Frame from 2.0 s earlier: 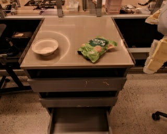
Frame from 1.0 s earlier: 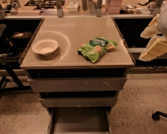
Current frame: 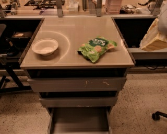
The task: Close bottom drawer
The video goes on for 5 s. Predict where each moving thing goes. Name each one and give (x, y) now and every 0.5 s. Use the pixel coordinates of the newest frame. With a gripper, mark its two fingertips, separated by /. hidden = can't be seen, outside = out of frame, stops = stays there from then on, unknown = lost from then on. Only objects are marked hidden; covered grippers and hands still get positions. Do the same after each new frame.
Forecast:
robot gripper with yellow fingers: (140, 46)/(141, 48) (134, 67)/(134, 70) (120, 96)/(121, 99) (120, 103)/(120, 105) (115, 115)/(116, 118) (106, 130)/(107, 133) (104, 133)/(105, 133) outside outside outside outside

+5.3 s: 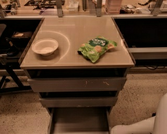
gray drawer: (80, 126) (80, 126) (80, 126) (80, 126) (80, 126) (80, 126) (80, 126) (80, 124) (80, 121) stops

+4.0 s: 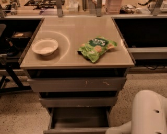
gray drawer: (80, 121) (80, 120) (80, 120) (80, 120) (80, 120) (80, 120) (80, 120) (80, 119) (80, 119) (80, 115) (80, 111)
robot gripper with yellow fingers: outside outside outside outside (92, 133)/(92, 133) (92, 133)/(92, 133) (91, 133)/(92, 133) (91, 132)/(92, 133) (92, 131)/(93, 132) (93, 128)/(94, 129) (95, 125)/(96, 126)

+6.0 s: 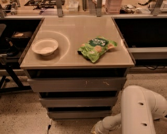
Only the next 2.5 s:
robot gripper with yellow fingers: (91, 131)/(92, 132) (91, 124)/(92, 126) (92, 118)/(92, 119) (91, 117)/(92, 119) (91, 116)/(92, 118) (100, 121)/(101, 122)

